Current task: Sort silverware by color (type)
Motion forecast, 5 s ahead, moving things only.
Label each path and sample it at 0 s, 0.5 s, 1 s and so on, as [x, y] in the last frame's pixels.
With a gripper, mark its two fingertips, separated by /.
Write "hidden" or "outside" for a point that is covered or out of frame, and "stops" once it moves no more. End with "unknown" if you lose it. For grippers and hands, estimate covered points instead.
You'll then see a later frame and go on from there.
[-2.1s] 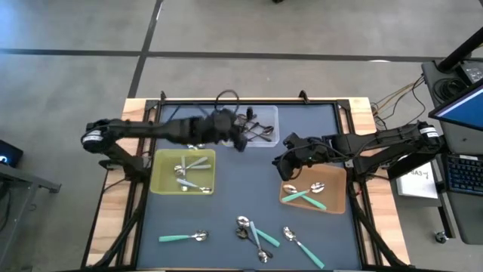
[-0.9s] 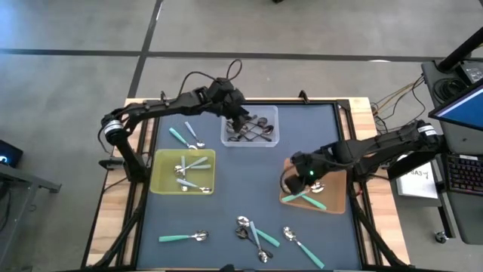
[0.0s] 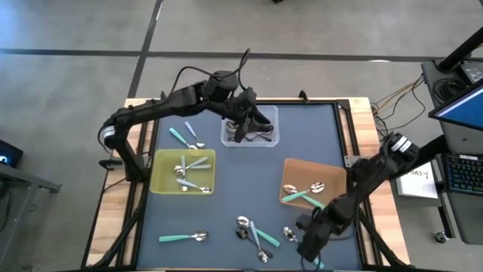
green-handled spoon: [303, 247] [303, 247] [303, 248] [303, 248] [304, 247] [310, 229] [318, 199] [320, 180] [317, 183] stops
robot's left gripper: [269, 124]/[269, 130] [267, 120]/[265, 127] [264, 120]/[263, 127] [266, 126]/[265, 132] [266, 126]/[265, 133] [264, 127]/[263, 134] [256, 135]/[255, 142] [250, 141]/[249, 147] [229, 180]/[227, 185] [228, 216]/[227, 222] [192, 234]/[191, 241]
robot's right gripper: [310, 252]/[312, 248] [310, 253]/[312, 250] [300, 250]/[303, 247] [300, 249]/[302, 246] [301, 249]/[302, 247] [305, 248]/[305, 247] [313, 200]/[313, 199] [318, 180]/[320, 177] [311, 183]/[315, 178] [302, 189]/[306, 184] [291, 197]/[295, 192]

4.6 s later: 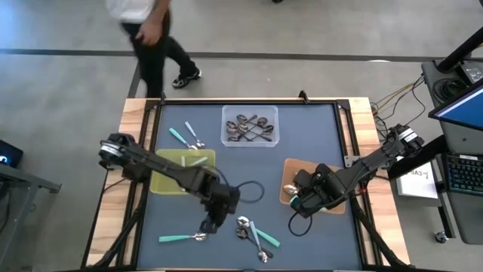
green-handled spoon: [184, 237] [184, 237] [184, 237] [183, 236] [193, 217] [229, 175] [249, 151] [250, 140] [257, 140] [258, 140] [264, 134]
robot's left gripper: [222, 219]/[221, 225] [188, 236]/[187, 243] [182, 233]/[182, 240] [181, 235]/[181, 236] [185, 225]/[185, 227] [231, 167]/[231, 169] [253, 157]/[254, 158] [248, 144]/[249, 145] [258, 145]/[259, 146] stops
robot's right gripper: [301, 190]/[305, 185] [289, 198]/[293, 193] [285, 202]/[289, 198] [282, 203]/[286, 199] [275, 203]/[280, 199] [254, 196]/[258, 191] [247, 180]/[252, 174] [255, 171]/[260, 166] [253, 157]/[258, 152] [252, 152]/[257, 148] [254, 150]/[255, 149]

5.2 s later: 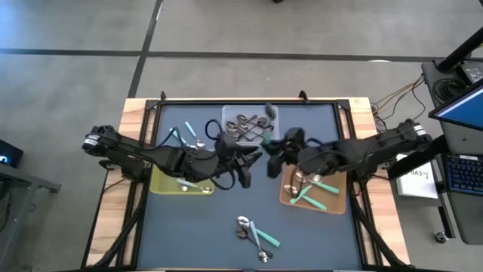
green-handled spoon: [268, 128] [308, 165] [316, 182] stops
robot's left gripper: [258, 146]/[262, 150] [247, 146]/[253, 153] [248, 149]/[253, 156] [242, 202]/[242, 210] [242, 232]/[240, 240] [251, 239]/[246, 244] [257, 239]/[254, 242] [258, 228]/[255, 231] [257, 226]/[256, 227] [243, 209]/[242, 211] [207, 178]/[207, 180]
robot's right gripper: [261, 144]/[262, 143] [311, 173]/[312, 172] [327, 189]/[328, 187] [316, 192]/[321, 183] [311, 191]/[316, 183] [312, 194]/[317, 187] [314, 197]/[319, 190] stops

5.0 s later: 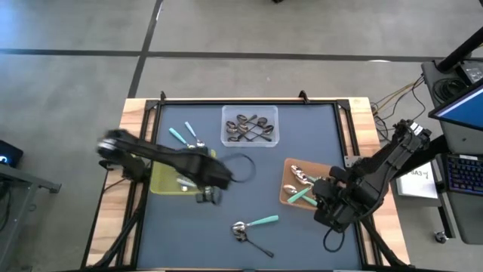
robot's left gripper: [207, 178]/[207, 180] [176, 170]/[176, 171] [174, 172]/[175, 174] [193, 175]/[194, 180] [199, 182]/[200, 189] stops
robot's right gripper: [315, 199]/[318, 190] [300, 194]/[304, 186] [285, 187]/[291, 182] [275, 204]/[280, 198] [271, 224]/[272, 216] [267, 222]/[267, 215] stops

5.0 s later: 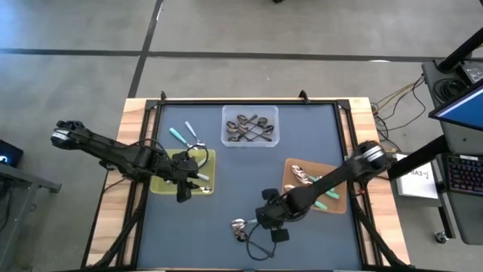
green-handled spoon: [254, 221] [273, 208] [292, 195] [303, 189] [303, 194] stops
dark metal spoon: [254, 243] [254, 243] [254, 243] [254, 243] [254, 243] [254, 243] [254, 243] hidden [251, 232] stops
robot's left gripper: [198, 179]/[199, 187] [205, 180]/[206, 188] [218, 180]/[218, 187] [233, 195]/[232, 202] [244, 230]/[243, 238] [253, 240]/[250, 249] [253, 240]/[249, 248] [246, 236]/[246, 237] [247, 234]/[247, 235] [248, 211]/[248, 211] [242, 226]/[242, 226]
robot's right gripper: [267, 221]/[266, 218] [291, 195]/[291, 192] [314, 188]/[314, 185] [317, 188]/[316, 186] [316, 192]/[315, 183] [316, 192]/[315, 184] [315, 192]/[314, 184] [315, 191]/[314, 184] [314, 190]/[313, 183] [309, 190]/[309, 184] [306, 186]/[306, 180]

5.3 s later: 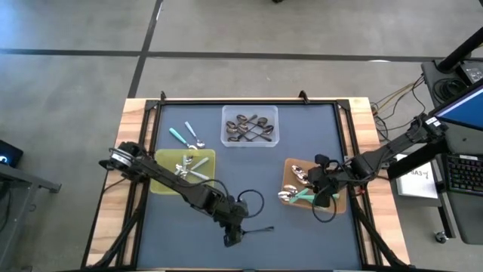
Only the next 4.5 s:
dark metal spoon: [251, 231] [251, 231] [251, 230] [250, 231] [250, 236] [251, 235] [252, 205] [252, 164] [251, 145] [251, 134]
robot's left gripper: [240, 229]/[241, 233] [239, 226]/[238, 236] [234, 228]/[235, 237] [234, 237]/[235, 246] [231, 240]/[231, 244] [236, 241]/[236, 241] [241, 206]/[241, 206] [243, 151]/[243, 151] [242, 120]/[242, 120] [237, 120]/[237, 121]
robot's right gripper: [305, 187]/[306, 180] [305, 188]/[305, 182] [305, 189]/[305, 183] [304, 189]/[304, 183] [304, 189]/[304, 183] [304, 189]/[304, 183] [303, 190]/[303, 184] [302, 188]/[303, 182] [299, 183]/[300, 177] [297, 175]/[299, 169]

